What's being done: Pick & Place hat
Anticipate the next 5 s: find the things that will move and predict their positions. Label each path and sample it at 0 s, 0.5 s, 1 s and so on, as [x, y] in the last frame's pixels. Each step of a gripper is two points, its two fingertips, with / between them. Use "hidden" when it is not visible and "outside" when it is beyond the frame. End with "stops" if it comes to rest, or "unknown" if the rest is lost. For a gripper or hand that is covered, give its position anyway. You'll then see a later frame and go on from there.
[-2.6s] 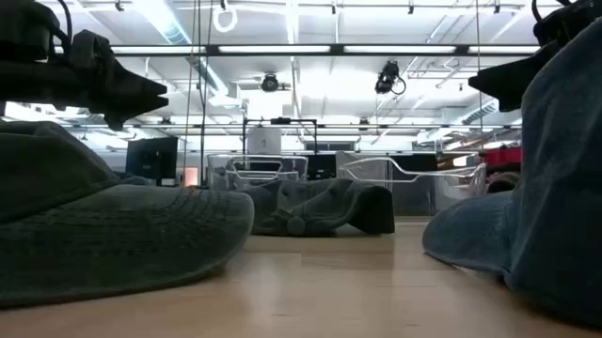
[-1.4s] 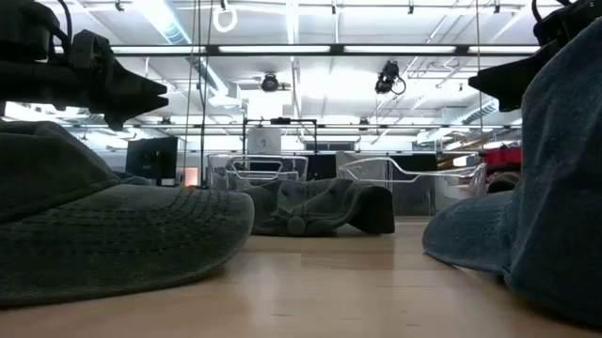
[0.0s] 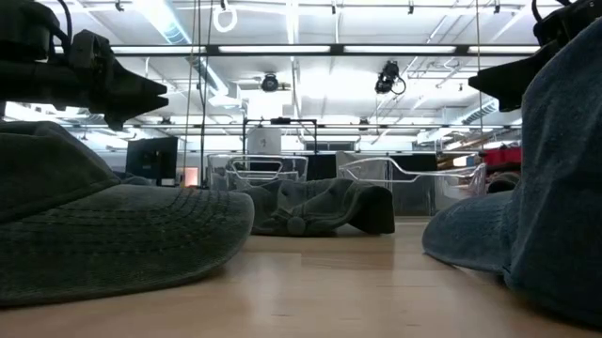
robot's left gripper: [168, 102]/[166, 92] [168, 102]/[166, 92] [168, 102]/[166, 92] [168, 103]/[166, 92] [168, 105]/[166, 94] [168, 105]/[166, 94] [169, 99]/[167, 88] [166, 39]/[161, 23] [191, 26]/[188, 11] [206, 53]/[205, 41] [207, 54]/[205, 42]
robot's right gripper: [477, 77]/[468, 83] [477, 77]/[468, 83] [477, 77]/[468, 83] [477, 77]/[468, 83] [477, 77]/[468, 83] [477, 74]/[469, 85] [475, 76]/[467, 86] outside [485, 54]/[475, 65] [555, 140]/[540, 147] [551, 196]/[534, 194]

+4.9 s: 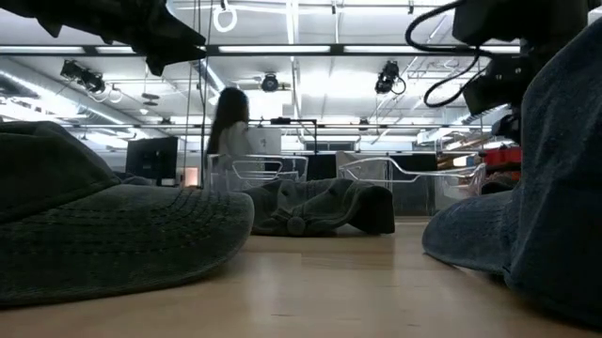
dark olive baseball cap: [538, 205] [522, 206] [519, 206] [521, 207] [475, 164] [399, 77] [382, 118] [388, 155] [393, 172] stops
robot's right gripper: [560, 189]/[541, 190] [553, 203]/[541, 201] [489, 176]/[473, 172] [500, 203]/[484, 198] [456, 143]/[455, 143] [398, 67]/[398, 67] [383, 110]/[383, 110] [388, 150]/[388, 150] [391, 165]/[391, 165] [389, 165]/[391, 166] [386, 128]/[389, 132]

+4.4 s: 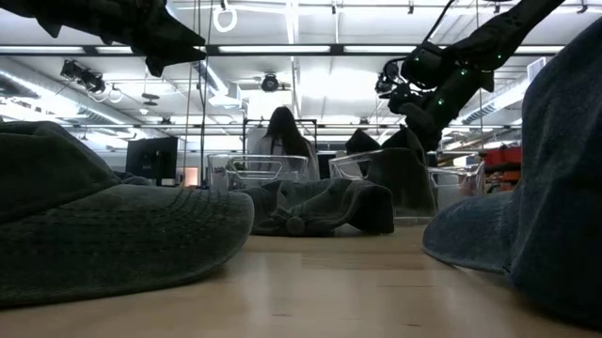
dark olive baseball cap: [310, 207] [310, 207] [310, 207] [310, 207] [312, 207] [319, 207] [288, 130] [355, 100] [393, 108] [395, 150] [401, 161]
clear plastic bin: [257, 188] [257, 188] [257, 188] [257, 188] [255, 188] [245, 188] stops
robot's left gripper: [206, 56]/[205, 44] [206, 55]/[205, 44] [206, 54]/[203, 41] [203, 12]/outside [216, 75]/[205, 63] [218, 95]/[209, 82] [222, 90]/[213, 76] stops
robot's right gripper: [390, 166]/[390, 166] [388, 143]/[391, 146] [363, 78]/[361, 88] [317, 120]/[318, 126] [320, 191]/[323, 189] [323, 193]/[324, 192] [294, 114]/[294, 114] [379, 34]/[379, 34] [406, 99]/[406, 99] [408, 138]/[409, 139] [419, 174]/[420, 174]

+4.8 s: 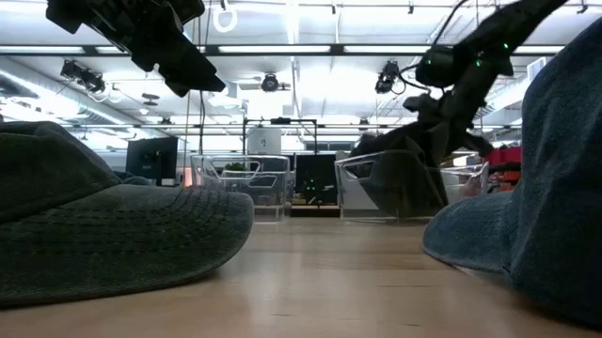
dark green baseball cap: [85, 218] [85, 218] [85, 218] [85, 218] [85, 218] [85, 218] [90, 225] [118, 212] [214, 154] [282, 113] [282, 115]
robot's left gripper: [223, 88]/[215, 74] [223, 88]/[215, 74] [224, 88]/[215, 75] [213, 78]/[199, 59] [146, 47]/[101, 22] [101, 128]/[37, 105] [88, 182]/[17, 165] [127, 186]/[126, 186] [285, 89]/[285, 88] [296, 97]/[296, 97] [293, 102]/[293, 101]
robot's right gripper: [424, 168]/[425, 168] [419, 174]/[421, 176] [399, 128]/[406, 135] [380, 104]/[386, 113] [349, 50]/[352, 64] [350, 50]/[353, 64] [351, 56]/[355, 69] [355, 59]/[358, 72] [336, 26]/[337, 43] [305, 90]/[309, 98] [299, 106]/[302, 108]

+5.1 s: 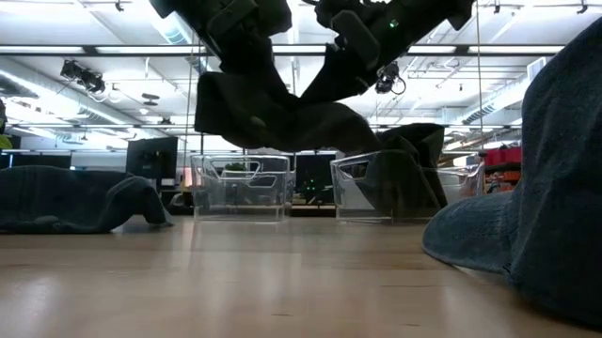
dark green baseball cap: [282, 115] [282, 116] [282, 116] [291, 123] [314, 110] [371, 70] [416, 81] [413, 130] [412, 150] stops
robot's left gripper: [291, 103]/[291, 102] [288, 104]/[288, 104] [291, 99]/[291, 98] [293, 99]/[292, 99] [293, 104]/[293, 100] [290, 108]/[292, 105] [290, 108]/[292, 105] [290, 107]/[292, 105] [291, 107]/[293, 104] [291, 107]/[293, 104] [269, 87]/[268, 83]
robot's right gripper: [300, 106]/[301, 106] [298, 98]/[301, 100] [295, 95]/[299, 98] [301, 101]/[301, 102] [319, 118]/[319, 118] [381, 42]/[381, 42] [428, 60]/[428, 60] [418, 125]/[418, 125] [430, 159]/[430, 159] [430, 160]/[434, 161] [422, 111]/[427, 116]

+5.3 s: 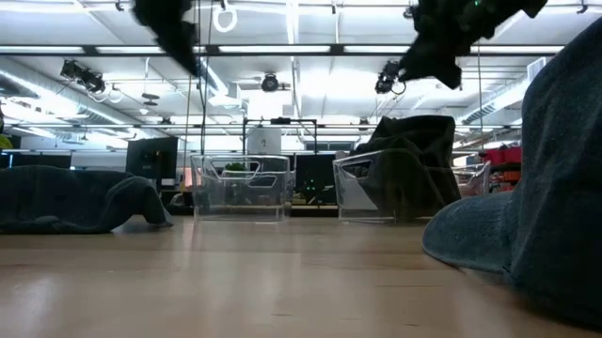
blue denim baseball cap: [73, 200] [73, 200] [73, 200] [72, 200] [70, 201] [89, 183] [194, 91] [237, 106] [238, 146] [234, 170] [235, 132]
robot's left gripper: [197, 77]/[192, 68] [117, 162]/[109, 164] [117, 171]/[108, 173] [114, 173]/[108, 174] [114, 177]/[107, 178] [110, 189]/[109, 189] [208, 87]/[208, 86] [236, 100]/[236, 100] [238, 161]/[239, 161] [235, 172]/[235, 172] [240, 132]/[240, 132]
robot's right gripper: [397, 69]/[399, 80] [369, 57]/[370, 69] [364, 82]/[365, 93] stops

